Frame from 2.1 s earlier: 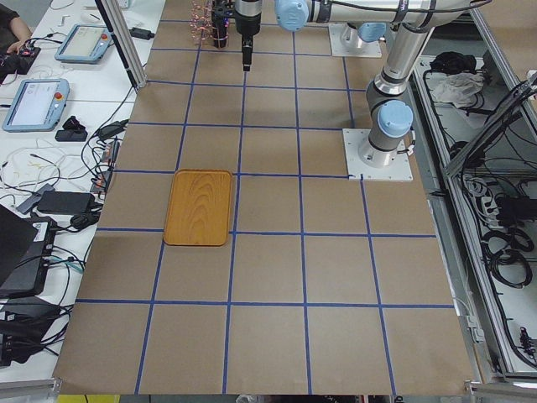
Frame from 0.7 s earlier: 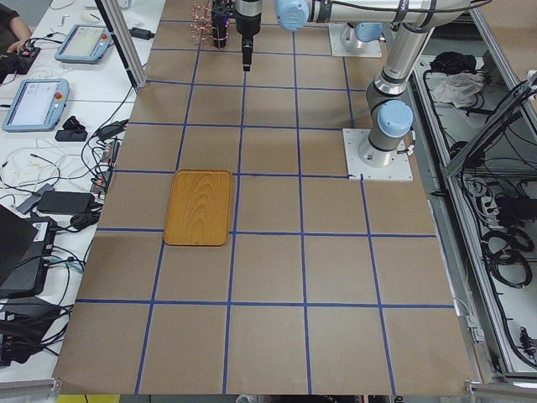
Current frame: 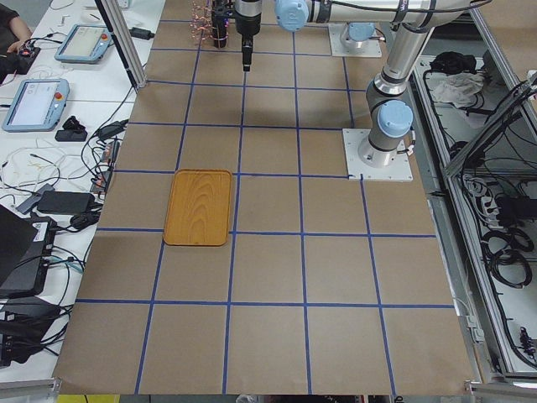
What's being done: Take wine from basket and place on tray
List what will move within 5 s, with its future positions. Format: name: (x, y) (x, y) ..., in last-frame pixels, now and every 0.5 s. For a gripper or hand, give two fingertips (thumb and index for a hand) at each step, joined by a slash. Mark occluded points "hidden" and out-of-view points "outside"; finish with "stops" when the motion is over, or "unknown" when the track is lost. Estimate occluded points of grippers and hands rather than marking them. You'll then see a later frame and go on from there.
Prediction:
robot's left gripper: (247, 71)/(247, 54) (247, 71)/(247, 54) (247, 71)/(247, 54) (246, 71)/(247, 54) (246, 71)/(247, 54) (246, 71)/(246, 54) (244, 72)/(244, 54) (243, 75)/(242, 57) (240, 85)/(241, 67) (240, 90)/(241, 71) (240, 91)/(240, 73)
robot's right gripper: outside outside outside outside outside outside outside (249, 6)/(252, 2) (255, 41)/(258, 37) (260, 46)/(263, 42) (262, 47)/(265, 42)

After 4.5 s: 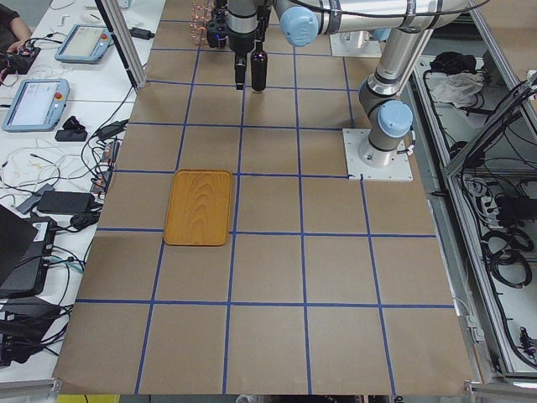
robot's left gripper: (240, 89)/(241, 71) (240, 91)/(240, 73) (240, 91)/(241, 73) (240, 91)/(241, 73) (240, 90)/(240, 72) (241, 73)/(243, 56) (250, 51)/(254, 36) (257, 44)/(261, 29) (261, 49)/(266, 36) (263, 52)/(267, 41) (262, 52)/(265, 44)
robot's right gripper: (260, 46)/(263, 42) (262, 47)/(265, 42) (262, 47)/(265, 42) (259, 48)/(267, 36) (249, 21)/(254, 9) outside outside stops

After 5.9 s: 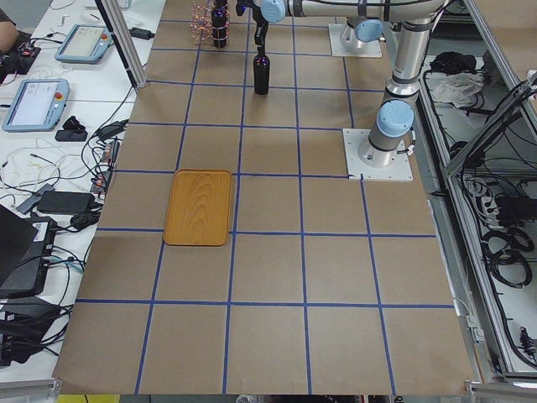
dark wine bottle: (262, 71) (244, 84) (226, 98) (212, 132) (199, 162) (192, 176) (193, 182) (193, 187) stops
human hand: outside outside (1, 43)/(6, 52) (1, 38)/(5, 50) (1, 38)/(5, 50) (1, 39)/(6, 50) (2, 39)/(10, 50) (3, 39)/(13, 50) (5, 38)/(14, 50) stops
robot's left gripper: (260, 51)/(262, 46) (249, 51)/(250, 46) (224, 67)/(227, 61) (208, 112)/(211, 105) (190, 143)/(193, 135) (186, 162)/(189, 154) (186, 168)/(190, 160) (185, 170)/(192, 156) (197, 152)/(205, 129) (224, 103)/(228, 82) (237, 63)/(241, 46)

